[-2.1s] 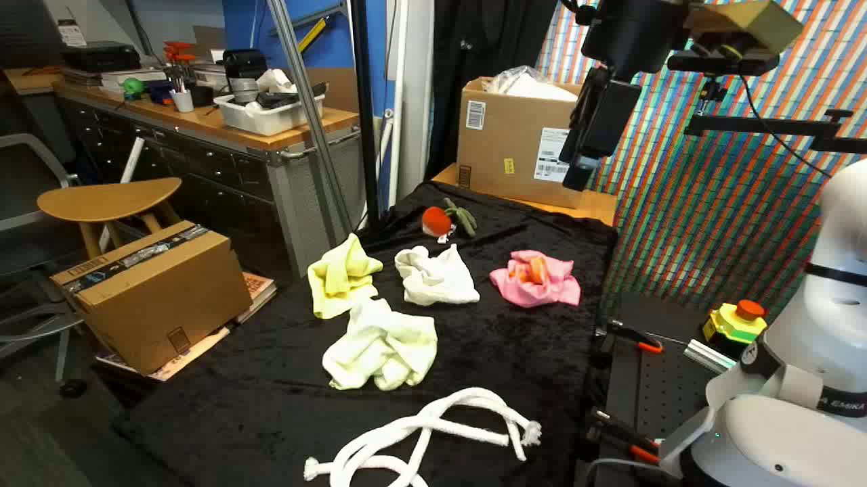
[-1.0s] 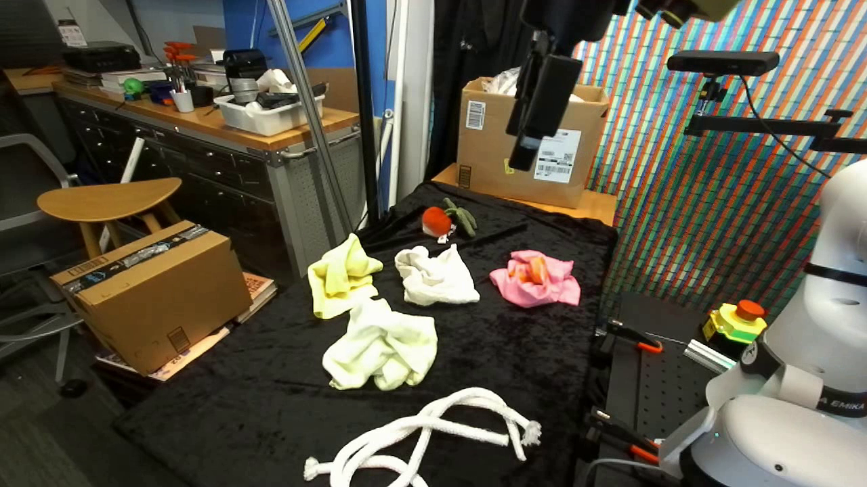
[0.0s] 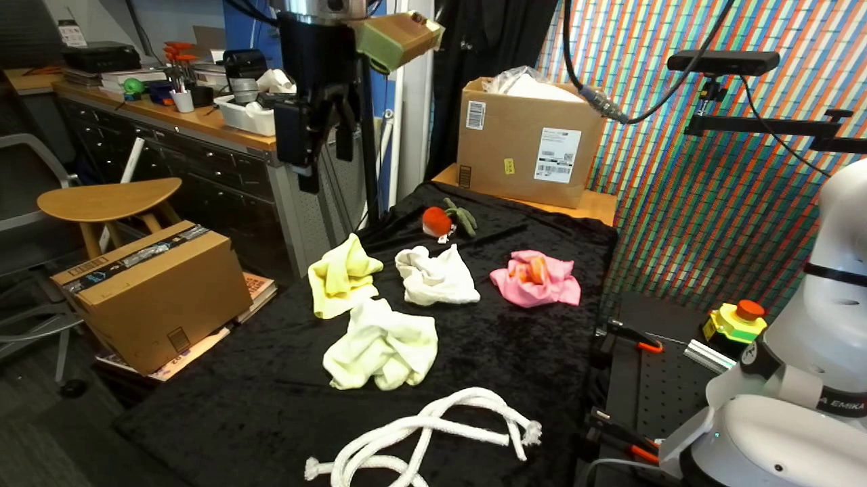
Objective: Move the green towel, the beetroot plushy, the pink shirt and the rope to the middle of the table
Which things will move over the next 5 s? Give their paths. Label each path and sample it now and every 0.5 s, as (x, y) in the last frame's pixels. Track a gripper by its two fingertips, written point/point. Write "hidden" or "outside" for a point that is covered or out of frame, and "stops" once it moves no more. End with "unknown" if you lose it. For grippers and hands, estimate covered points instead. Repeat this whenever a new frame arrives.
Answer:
yellow-green towel: (343, 277) (343, 277) (343, 277) (343, 277) (343, 277) (344, 279) (344, 280) (341, 283) (340, 281) (339, 265) (363, 249)
gripper: (345, 159)/(312, 189) (347, 187)/(314, 215) (355, 214)/(324, 241) (362, 241)/(333, 268) (357, 253)/(327, 279) (358, 255)/(327, 278) (358, 261)/(327, 285) (350, 267)/(331, 280) (342, 269)/(338, 271) (337, 250)/(333, 253) (355, 201)/(351, 204)

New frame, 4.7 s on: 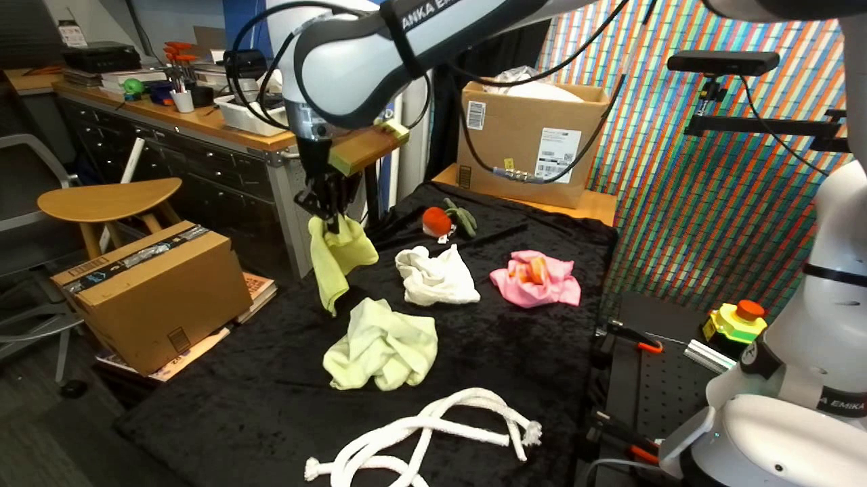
yellow-green towel: (339, 257) (383, 243) (428, 228) (447, 239) (438, 262) (439, 283) (444, 304) (449, 325) stops
gripper: (340, 227)/(336, 230) (379, 184)/(375, 187) (434, 183)/(431, 186) (454, 205)/(450, 208) (442, 232)/(439, 235) (445, 242)/(436, 249) (453, 229)/(426, 248) (450, 210)/(415, 228) (446, 182)/(410, 195) (441, 165)/(408, 176) (438, 182)/(407, 194)

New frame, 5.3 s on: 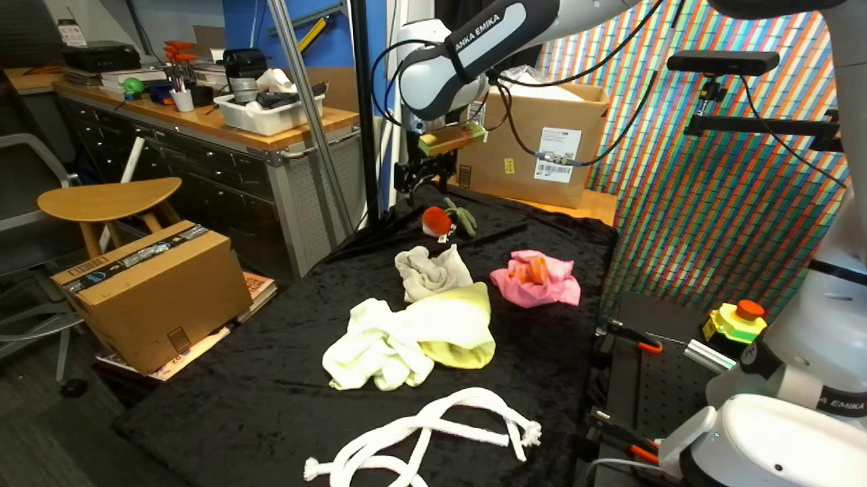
red beetroot plushy with green leaves: (446, 221) (446, 221) (446, 221) (446, 221) (446, 221) (444, 221) (442, 222) (442, 223) (442, 199) (438, 171) (435, 174)
gripper: (443, 194)/(412, 205) (450, 202)/(420, 212) (450, 215)/(420, 225) (449, 220)/(421, 231) (449, 219)/(420, 229) (445, 221)/(423, 228) (438, 225)/(433, 227) (436, 225)/(433, 226) (439, 194)/(435, 195) (440, 164)/(437, 166) (434, 159)/(431, 161)

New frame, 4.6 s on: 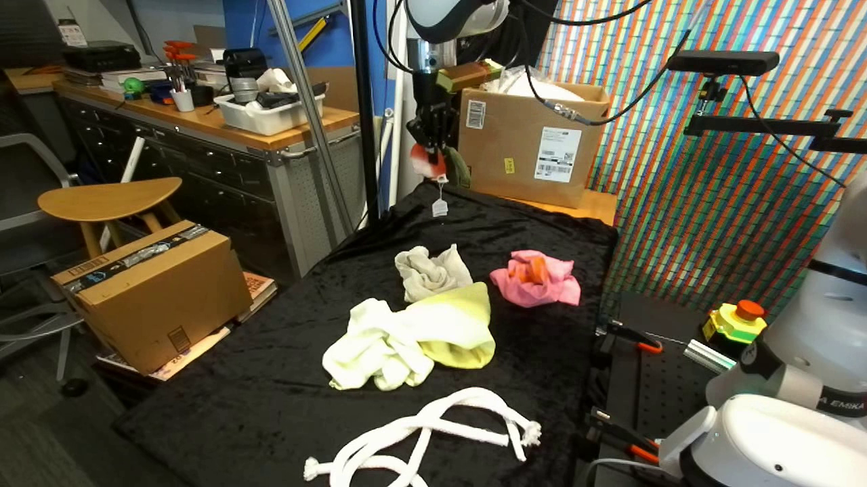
red beetroot plushy with green leaves: (438, 165) (434, 176) (429, 199) (425, 228) (432, 252) (446, 282) stops
gripper: (439, 161)/(436, 163) (434, 162)/(432, 164) (436, 200)/(434, 202) (426, 229)/(424, 231) (433, 245)/(431, 249) (446, 244)/(433, 263) (460, 229)/(439, 254) (491, 222)/(467, 243) (526, 235)/(501, 255) (551, 255)/(524, 276) (561, 265)/(533, 285)

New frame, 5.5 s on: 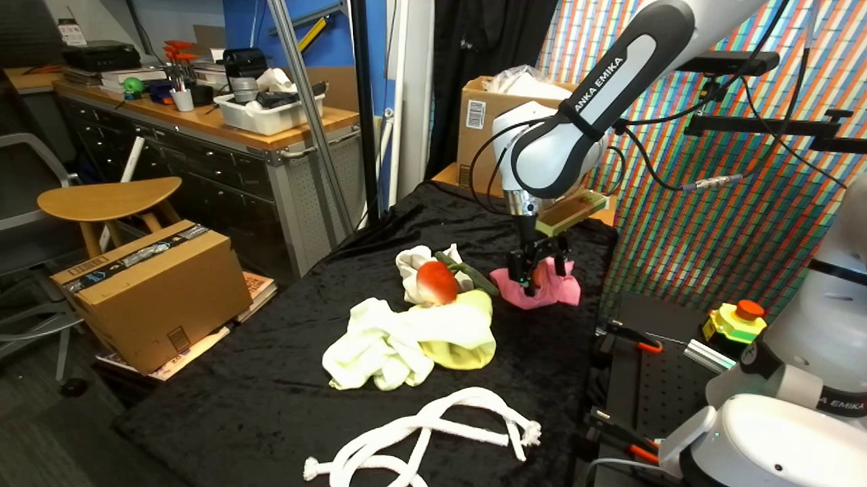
pink shirt with orange print: (535, 281) (535, 283) (533, 277) (516, 254) (474, 216) (434, 208) (427, 238) (429, 263) (427, 275) (422, 280) (413, 280)
gripper: (561, 275)/(532, 294) (547, 284)/(531, 294) (539, 281)/(535, 284) (533, 244)/(529, 245) (504, 190)/(501, 192) (460, 181)/(458, 184) (454, 215)/(452, 218) (452, 243)/(450, 246) (452, 251)/(448, 263) (454, 234)/(444, 264) (454, 207)/(442, 240)

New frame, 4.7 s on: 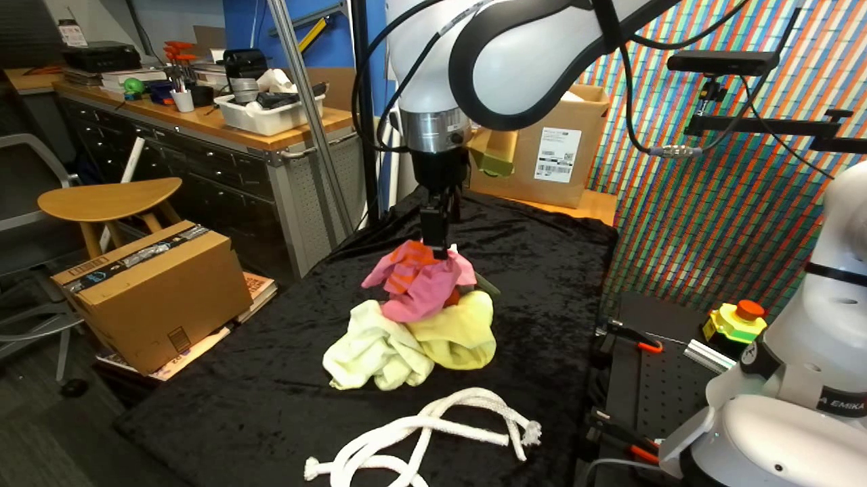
gripper: (454, 223)/(442, 256) (452, 205)/(442, 239) (440, 233)/(436, 276) (423, 280)/(419, 332) (403, 332)/(393, 390) (404, 361)/(391, 421) (405, 378)/(389, 437) (410, 386)/(394, 442) (412, 391)/(395, 445) (417, 400)/(400, 454) (415, 399)/(397, 454)

